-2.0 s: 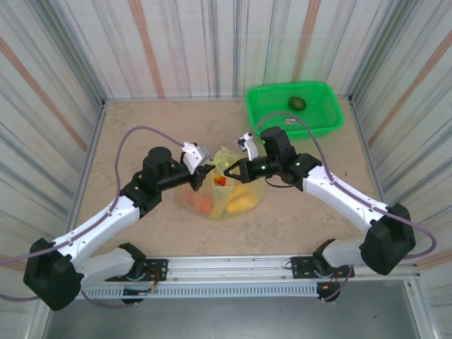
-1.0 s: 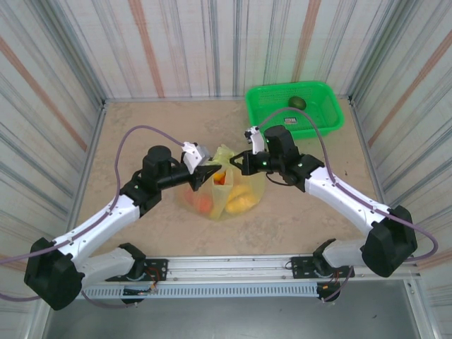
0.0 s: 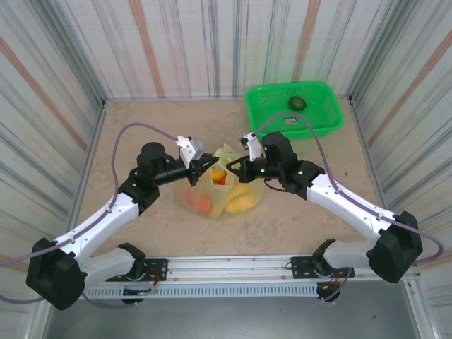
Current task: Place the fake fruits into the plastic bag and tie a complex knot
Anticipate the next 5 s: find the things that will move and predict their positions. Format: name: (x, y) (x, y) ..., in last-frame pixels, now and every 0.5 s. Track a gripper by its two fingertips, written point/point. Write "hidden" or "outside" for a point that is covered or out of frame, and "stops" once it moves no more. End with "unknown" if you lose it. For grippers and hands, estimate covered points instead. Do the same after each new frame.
robot's left gripper: (217, 157)/(218, 159) (218, 159)/(218, 160) (218, 160)/(219, 160) (218, 161)/(219, 161) (217, 157)/(220, 163) (217, 156)/(221, 164) (220, 159)/(220, 160) (223, 165)/(223, 166) stops
robot's right gripper: (228, 167)/(228, 167) (230, 162)/(238, 158) (226, 160)/(227, 159) (230, 165)/(230, 165) (229, 165)/(229, 165) (223, 171)/(223, 171) (233, 168)/(238, 160) (234, 171)/(235, 152) (224, 172)/(223, 156) (220, 173)/(219, 165) (220, 173)/(220, 172)

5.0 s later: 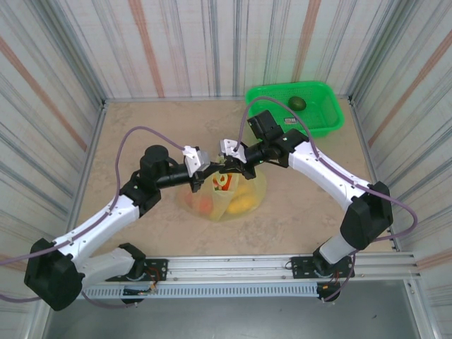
robot's left gripper: (222, 166)/(222, 167) (217, 159)/(221, 168) (206, 152)/(214, 167) (194, 130)/(203, 135) (214, 147)/(220, 154) (215, 152)/(221, 160) (217, 154)/(221, 161) (217, 154)/(223, 165) (222, 153)/(223, 157) (222, 159)/(222, 160) (222, 159)/(222, 159)
robot's right gripper: (220, 173)/(220, 172) (223, 172)/(223, 172) (224, 156)/(224, 156) (221, 156)/(221, 156) (219, 155)/(219, 155) (221, 155)/(221, 155) (222, 155)/(222, 155) (221, 154)/(221, 154) (221, 154)/(221, 154) (223, 161)/(223, 151) (223, 174)/(225, 168)

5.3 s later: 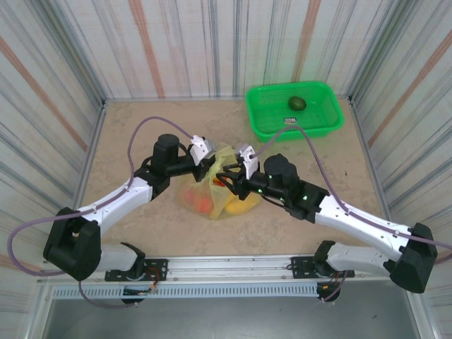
robot's left gripper: (222, 159)/(222, 159) (223, 160)/(223, 160) (223, 160)/(223, 160) (223, 160)/(223, 161) (223, 161)/(224, 161) (221, 157)/(221, 157) (219, 155)/(219, 156) (222, 160)/(222, 160) (221, 160)/(222, 160) (217, 154)/(217, 154) (206, 149)/(206, 150)
robot's right gripper: (218, 175)/(224, 169) (213, 177)/(219, 172) (211, 183)/(218, 177) (207, 180)/(213, 175) (209, 178)/(210, 178) (219, 181)/(219, 180) (224, 183)/(225, 182) (221, 190)/(223, 188) (222, 186)/(222, 186) (232, 186)/(232, 185) (248, 196)/(248, 196)

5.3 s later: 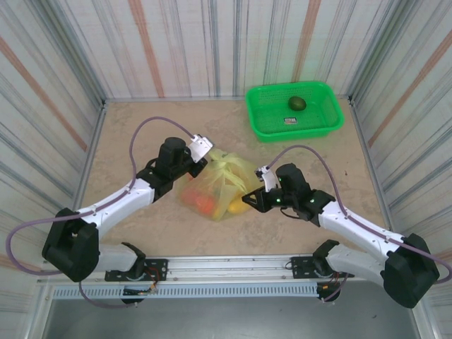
yellow plastic bag of fake fruit: (220, 185) (220, 185) (220, 185) (220, 185) (219, 180) (221, 172) (230, 173) (234, 172) stops
robot's left gripper: (205, 150)/(205, 151) (208, 151)/(208, 152) (208, 151)/(208, 152) (208, 151)/(208, 152) (196, 141)/(196, 142) (184, 137)/(185, 137) (183, 143)/(184, 143) (185, 148)/(185, 148) (187, 148)/(187, 148) (182, 138)/(205, 150) (150, 135)/(177, 142)
robot's right gripper: (243, 199)/(246, 197) (232, 193)/(240, 188) (228, 192)/(237, 183) (228, 183)/(232, 180) (242, 174)/(243, 174) (262, 159)/(262, 159) (284, 162)/(284, 162) (296, 166)/(296, 166) (290, 159)/(292, 159) (285, 147)/(307, 151) (301, 128)/(328, 131)

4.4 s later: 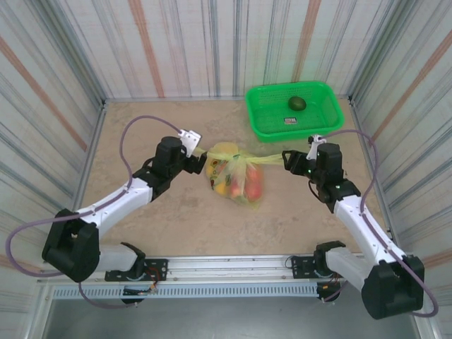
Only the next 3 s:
robot's left gripper: (182, 141)/(205, 153) (160, 133)/(186, 143) (133, 157)/(157, 158) (140, 162)/(163, 163) (140, 159)/(163, 160) stops
robot's right gripper: (283, 153)/(299, 156) (300, 130)/(326, 134) (310, 140)/(335, 146) (302, 161)/(324, 165) (300, 155)/(323, 157) stops

